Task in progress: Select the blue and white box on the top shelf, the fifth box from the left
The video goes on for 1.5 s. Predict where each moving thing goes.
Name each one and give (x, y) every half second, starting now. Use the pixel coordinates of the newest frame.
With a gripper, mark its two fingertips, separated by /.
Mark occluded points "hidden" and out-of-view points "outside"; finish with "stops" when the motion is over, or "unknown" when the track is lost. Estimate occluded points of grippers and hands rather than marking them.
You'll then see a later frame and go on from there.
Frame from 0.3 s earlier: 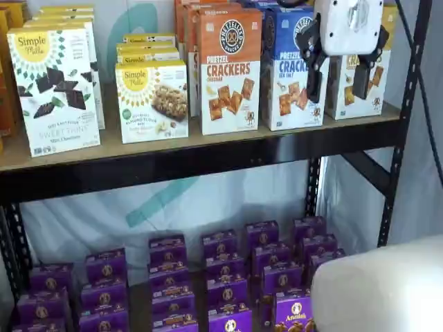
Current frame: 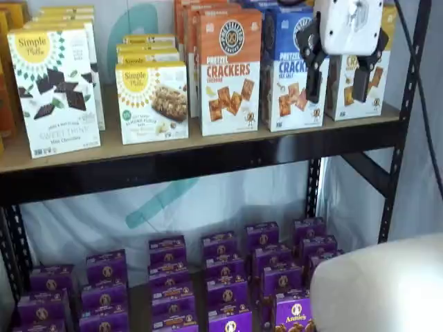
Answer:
robot gripper: (317, 104)/(363, 102) (312, 100)/(358, 96) (308, 86)/(353, 81) (305, 72)/(349, 66)

